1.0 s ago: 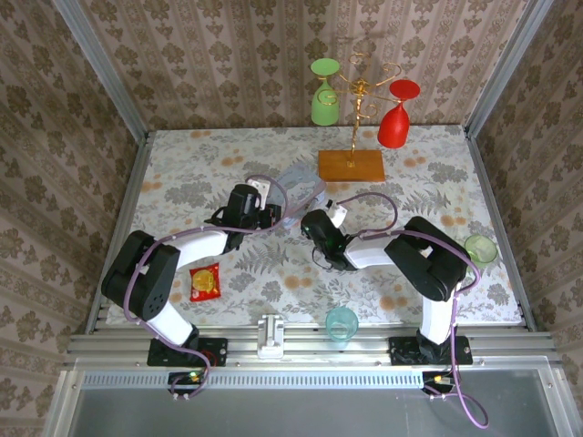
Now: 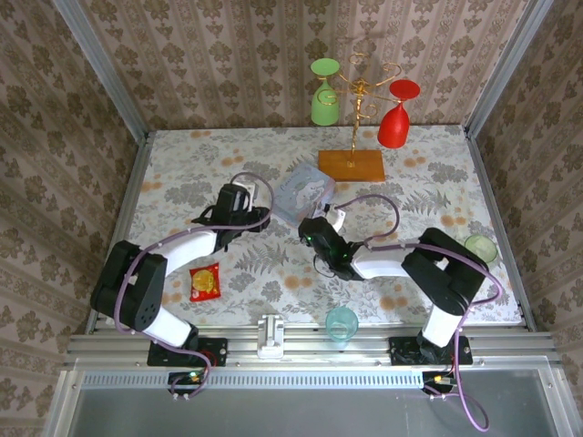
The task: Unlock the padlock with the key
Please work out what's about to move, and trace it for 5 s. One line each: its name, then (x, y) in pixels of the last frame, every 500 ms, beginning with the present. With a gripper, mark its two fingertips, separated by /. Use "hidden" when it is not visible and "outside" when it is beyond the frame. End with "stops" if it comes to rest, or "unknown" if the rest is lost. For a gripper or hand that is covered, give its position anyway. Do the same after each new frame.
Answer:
light blue tin box: (303, 195) (305, 196) (303, 193) (290, 195) (280, 196) (279, 196) (274, 195) (268, 195) stops
brass padlock: (317, 215) (337, 218) hidden hidden (362, 247) stops
robot's left gripper: (253, 213)/(266, 214) (286, 196)/(302, 201) (293, 202)/(313, 215) (275, 206)/(293, 220) (265, 205)/(283, 218) (265, 207)/(284, 222) (255, 204)/(274, 217) (246, 205)/(267, 220) (229, 205)/(251, 219) (225, 190)/(257, 204) (165, 211)/(199, 210)
robot's right gripper: (307, 221)/(314, 224) (335, 222)/(342, 224) (343, 232)/(349, 234) (345, 246)/(352, 248) (362, 248)/(368, 250) (362, 252)/(370, 252) (364, 250)/(374, 250) (362, 250)/(376, 249) (362, 250)/(377, 249) (352, 236)/(384, 233) (383, 201)/(416, 201)

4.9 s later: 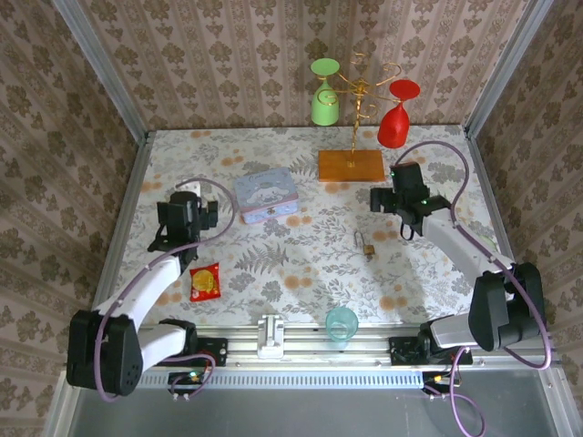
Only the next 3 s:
robot's left gripper: (171, 202)/(206, 202) (155, 214)/(189, 209) (162, 210)/(194, 206) (167, 207)/(199, 204) (169, 209)/(201, 206) stops
robot's right gripper: (377, 197)/(411, 196) (394, 204)/(426, 205) (398, 202)/(430, 204) (395, 202)/(426, 204) (392, 200)/(423, 202) stops

